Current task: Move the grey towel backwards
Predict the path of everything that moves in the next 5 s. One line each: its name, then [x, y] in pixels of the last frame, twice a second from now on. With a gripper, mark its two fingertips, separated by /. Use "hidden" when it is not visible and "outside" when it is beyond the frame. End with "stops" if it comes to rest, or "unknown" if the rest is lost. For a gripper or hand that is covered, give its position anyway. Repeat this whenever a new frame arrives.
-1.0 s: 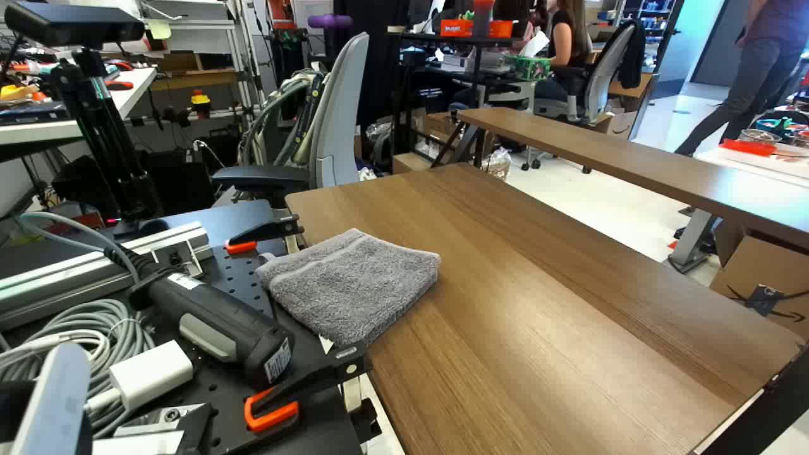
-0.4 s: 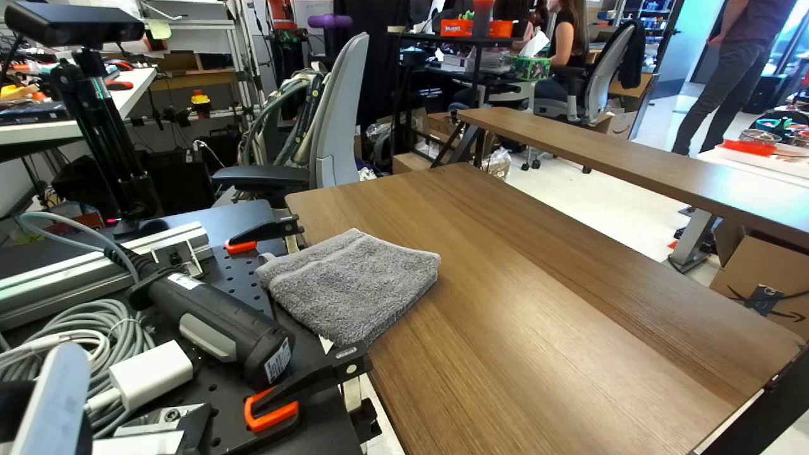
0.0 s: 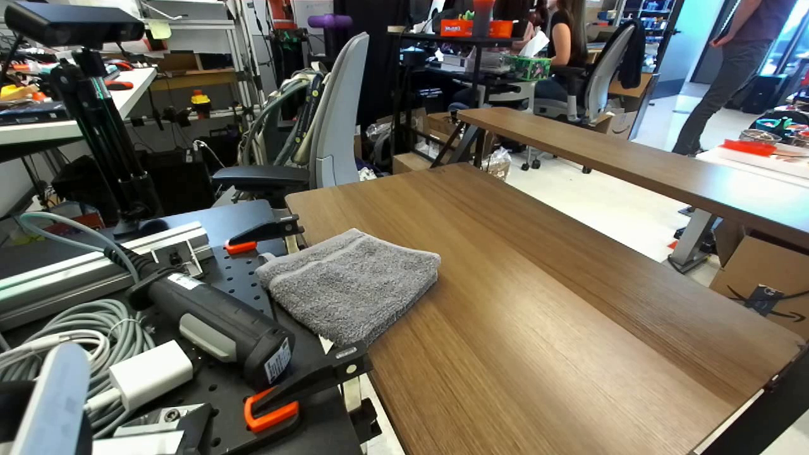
grey towel: [350, 283] [350, 283] [350, 283] [350, 283] [350, 283] [374, 281] [415, 276] [477, 261] [511, 250] [520, 246] [523, 244]
gripper: outside [280, 68]/[287, 44] [308, 168]/[308, 135] [326, 239]/[325, 201] [345, 280]/[340, 242] [372, 293]/[363, 255] [417, 288]/[402, 253] [478, 281]/[458, 248] [514, 271]/[493, 240] [535, 239]/[513, 212] [555, 178]/[530, 155]

